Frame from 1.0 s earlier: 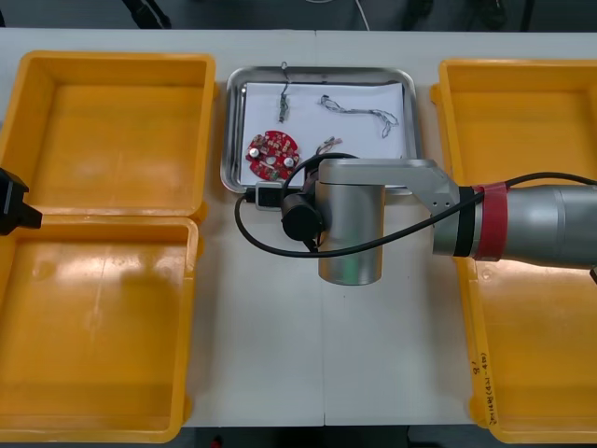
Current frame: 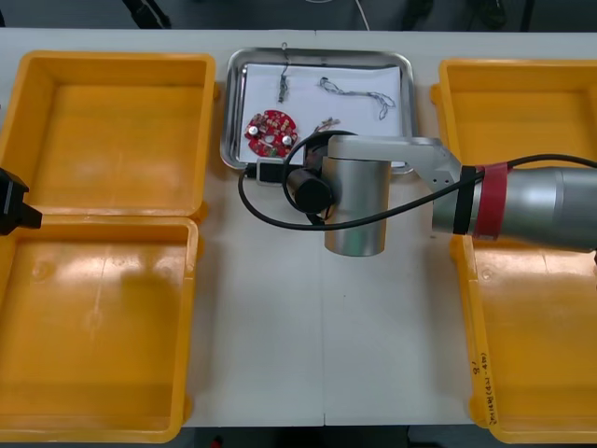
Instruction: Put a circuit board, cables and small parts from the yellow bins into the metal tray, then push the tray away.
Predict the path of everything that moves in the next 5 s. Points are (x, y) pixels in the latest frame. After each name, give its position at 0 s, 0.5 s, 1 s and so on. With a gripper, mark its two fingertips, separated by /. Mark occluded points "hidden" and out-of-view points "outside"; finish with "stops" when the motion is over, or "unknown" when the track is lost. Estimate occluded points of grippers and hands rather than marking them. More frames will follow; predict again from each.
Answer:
robot's right gripper: (313, 172)/(313, 166) (312, 168)/(312, 162) (311, 182)/(313, 155) (314, 196)/(314, 168) (309, 222)/(309, 191) (346, 235)/(361, 203) (410, 227)/(440, 207) (480, 195)/(516, 191) (542, 205)/(578, 210) (580, 231)/outside (579, 234)/outside

